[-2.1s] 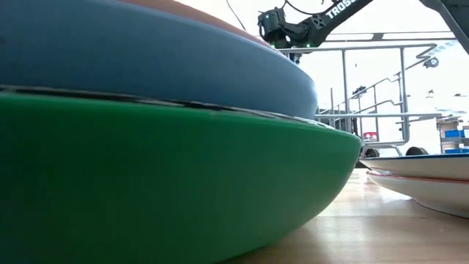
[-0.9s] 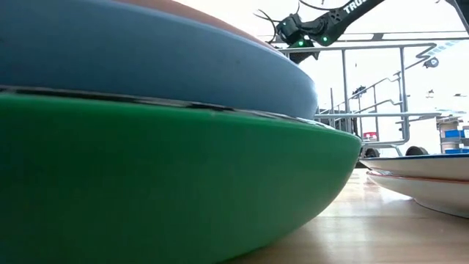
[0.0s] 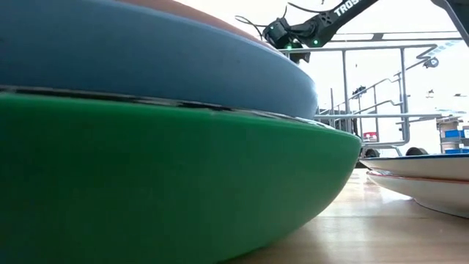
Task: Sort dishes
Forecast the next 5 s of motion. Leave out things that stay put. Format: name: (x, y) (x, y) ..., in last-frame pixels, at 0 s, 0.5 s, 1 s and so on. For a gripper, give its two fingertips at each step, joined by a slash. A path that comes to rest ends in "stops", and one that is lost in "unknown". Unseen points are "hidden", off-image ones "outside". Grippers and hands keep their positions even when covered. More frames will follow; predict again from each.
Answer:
robot's left gripper: (112, 21)/(125, 34) (114, 23)/(127, 35) (114, 22)/(126, 35) (113, 22)/(125, 36) (113, 22)/(125, 36) (113, 22)/(125, 36) (113, 22)/(125, 36) (113, 22)/(125, 36) (113, 22)/(125, 36) (113, 22)/(125, 36) (129, 42)/(138, 48)
robot's right gripper: (242, 95)/(242, 95) (239, 94)/(239, 94) (243, 83)/(243, 83) (233, 90)/(233, 90) (234, 93)/(234, 93) (230, 91)/(230, 91) (233, 88)/(233, 88) (233, 94)/(233, 94) (225, 88)/(225, 88) (237, 77)/(237, 77) (254, 64)/(254, 64)

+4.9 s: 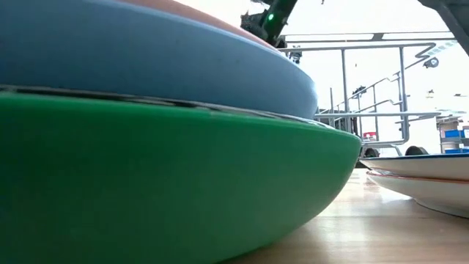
robot's left gripper: (124, 37)/(134, 45) (143, 36)/(149, 36) (159, 26)/(161, 21) (166, 33)/(167, 30) (162, 22)/(160, 16) (160, 20)/(159, 12) (159, 19)/(158, 9) (159, 18)/(158, 9) (159, 8)/outside outside outside
robot's right gripper: (250, 69)/(250, 69) (286, 45)/(286, 45) (345, 29)/(345, 29) (410, 52)/(410, 52) (445, 46)/(445, 48) (445, 40)/(443, 46) (445, 33)/(442, 44) (458, 16)/(455, 30) outside outside outside

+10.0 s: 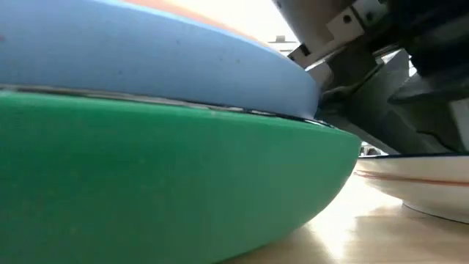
blue and white striped plate: (429, 167) (430, 168) (430, 170) (430, 171) (429, 170) (429, 170) (432, 170) (435, 169) (434, 166) (431, 156) (433, 129)
robot's left gripper: (467, 149)/outside outside (465, 177)/outside (461, 174)/outside outside (462, 146)/outside outside outside outside outside outside

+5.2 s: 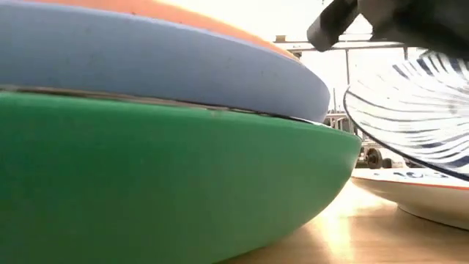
blue and white striped plate: (434, 114) (446, 76) (453, 50) (455, 43) (460, 32) (460, 29) (456, 43) (459, 41) (463, 35) (465, 32) (446, 4)
robot's left gripper: outside outside outside (344, 15)/outside (381, 4)/outside outside outside outside outside outside outside

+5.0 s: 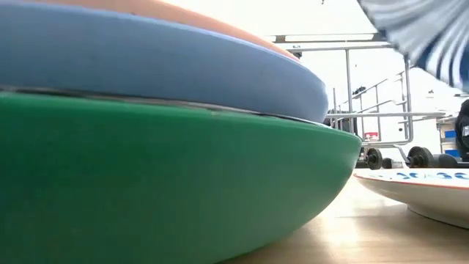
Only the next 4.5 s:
blue and white striped plate: (446, 4) (376, 2) (319, 0) (310, 0) (315, 1) (307, 22) (293, 39) (286, 47) (291, 44) (295, 41)
robot's left gripper: outside outside outside outside outside outside outside (177, 13)/(182, 12) (174, 12)/(179, 14) (174, 22)/(179, 24)
robot's right gripper: outside outside outside outside outside (333, 15)/(334, 16) (302, 39)/(303, 39) (300, 53)/(301, 53) (303, 39)/(305, 40) (309, 44)/(310, 45)

